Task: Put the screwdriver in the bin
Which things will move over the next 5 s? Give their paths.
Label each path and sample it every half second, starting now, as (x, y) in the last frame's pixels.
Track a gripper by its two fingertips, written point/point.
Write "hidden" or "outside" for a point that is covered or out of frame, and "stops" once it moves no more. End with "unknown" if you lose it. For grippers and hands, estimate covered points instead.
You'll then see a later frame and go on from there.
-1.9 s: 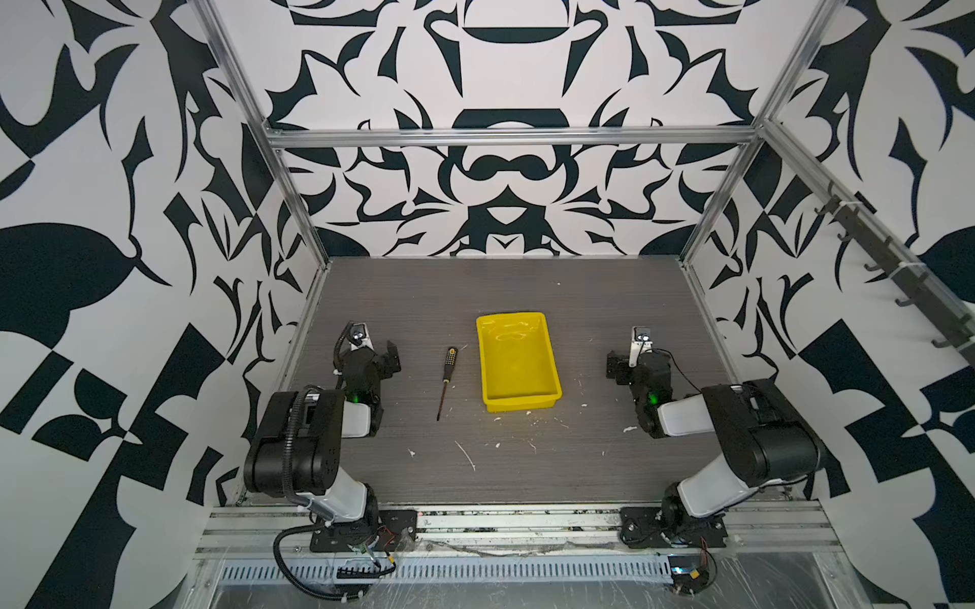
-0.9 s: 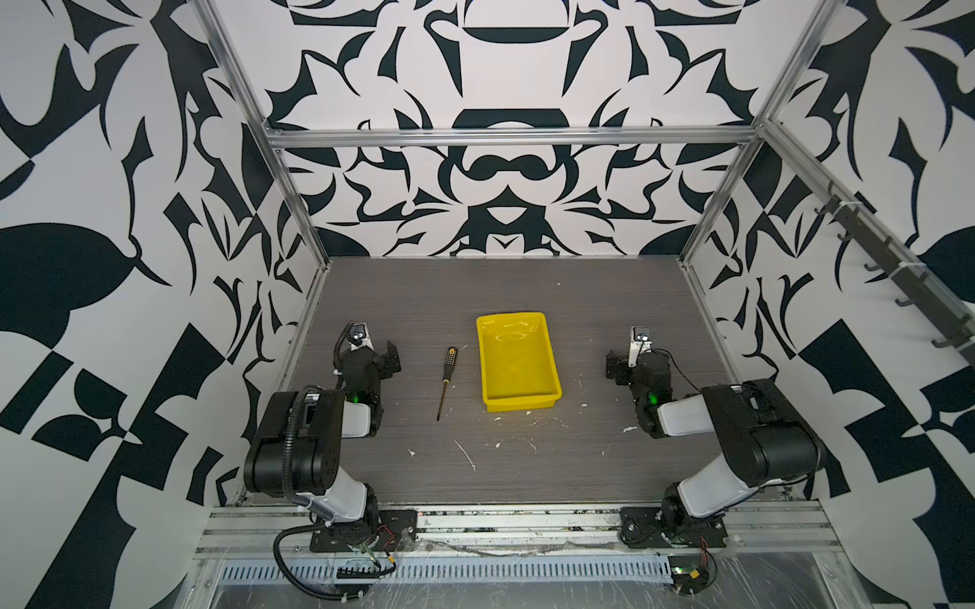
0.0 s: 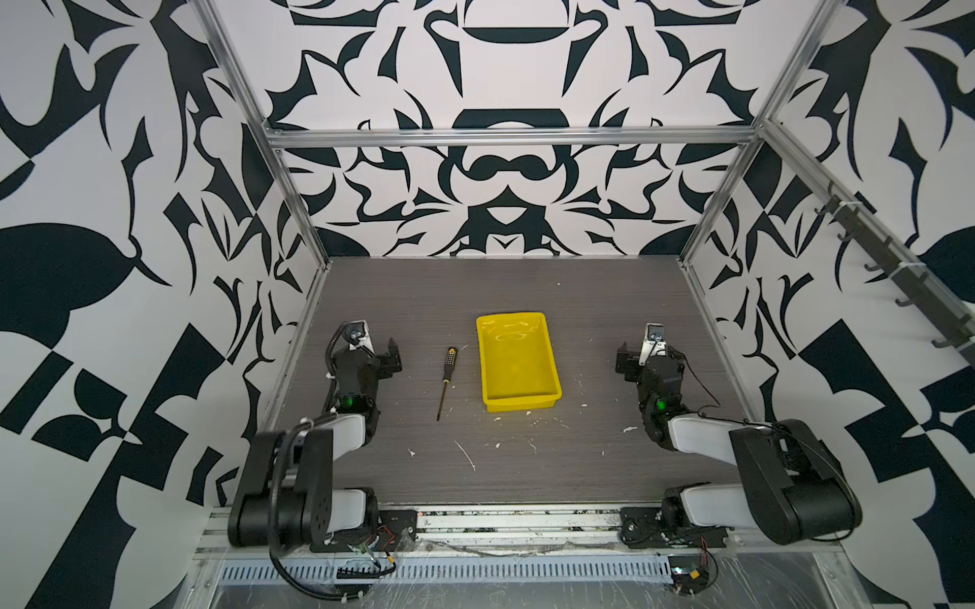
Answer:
black and yellow screwdriver: (446, 379) (446, 379) (446, 379) (446, 379) (446, 379) (446, 379) (446, 379) (452, 377) (442, 383) (435, 378) (466, 366)
left gripper: (344, 341)/(392, 340) (353, 357)/(396, 357) (356, 361)/(390, 364) (349, 370)/(379, 375) (355, 375)/(384, 379) (401, 361)/(425, 368) (433, 361)/(454, 364) (444, 363)/(458, 361) (431, 371)/(444, 367) (423, 364)/(435, 359) (455, 353)/(467, 348)
right gripper: (623, 344)/(672, 347) (624, 348)/(673, 350) (627, 348)/(669, 346) (620, 371)/(658, 368) (624, 385)/(661, 387) (633, 388)/(670, 397) (631, 392)/(668, 400) (642, 387)/(676, 400) stops

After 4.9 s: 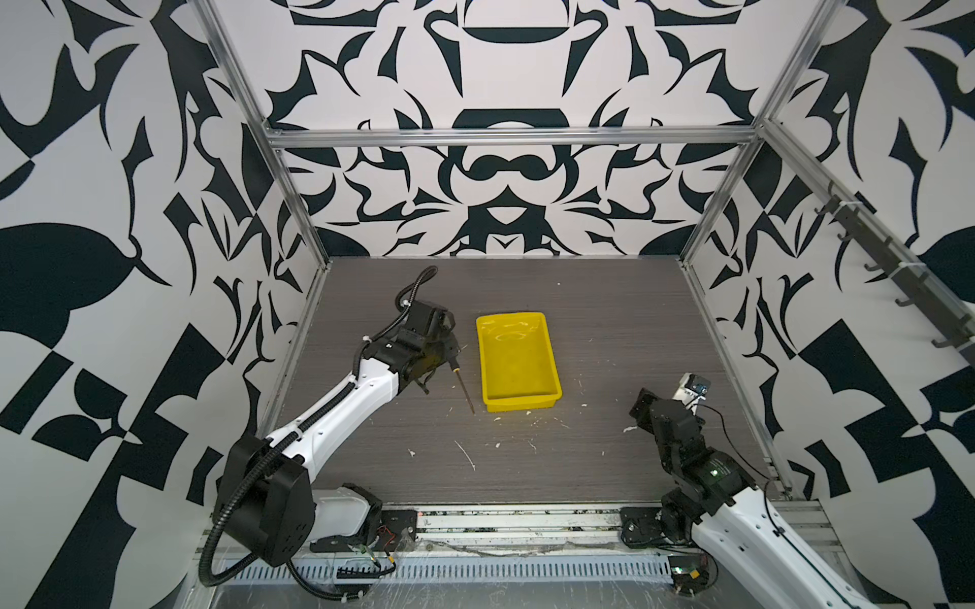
black and yellow screwdriver: (456, 370) (509, 352) (503, 360) (498, 365) stops
left gripper: (443, 356)/(456, 352) (500, 338)/(512, 335) (494, 345)/(507, 342) (491, 350)/(503, 347) (487, 346)/(500, 344) (485, 344)/(503, 342) (477, 335)/(499, 336) (427, 357)/(451, 364) (402, 378)/(428, 387) stops

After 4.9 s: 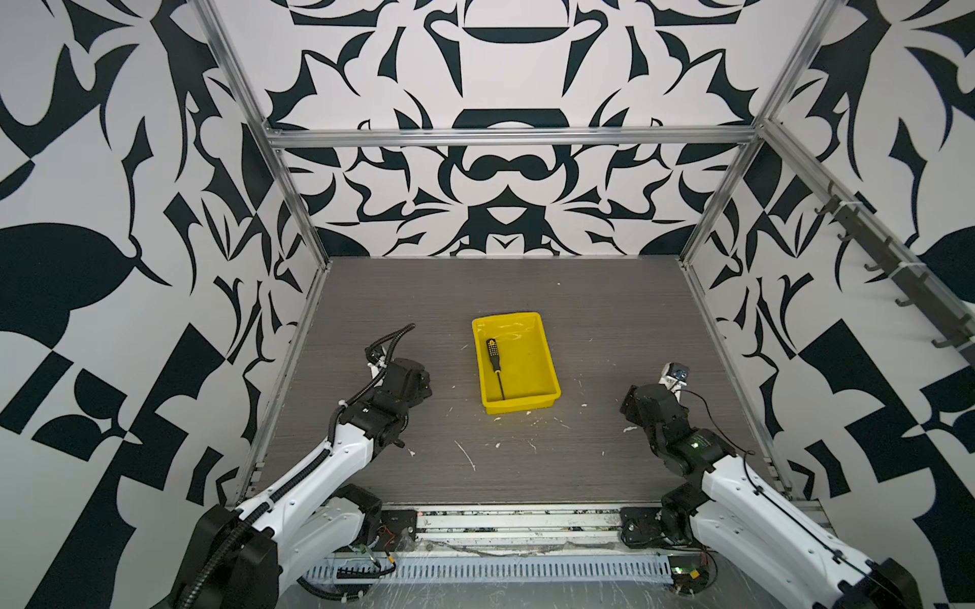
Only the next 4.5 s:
left gripper: (399, 379)/(428, 388) (398, 379)/(428, 388) (399, 379)/(429, 388) (396, 376)/(430, 385) (383, 370)/(425, 372) (353, 362)/(411, 348) (352, 363)/(403, 356) (346, 358)/(394, 352) (342, 349)/(388, 344) (337, 344)/(382, 341)
right gripper: (629, 388)/(666, 390) (629, 363)/(686, 374) (632, 356)/(686, 363) (628, 352)/(677, 356) (616, 350)/(665, 353) stops

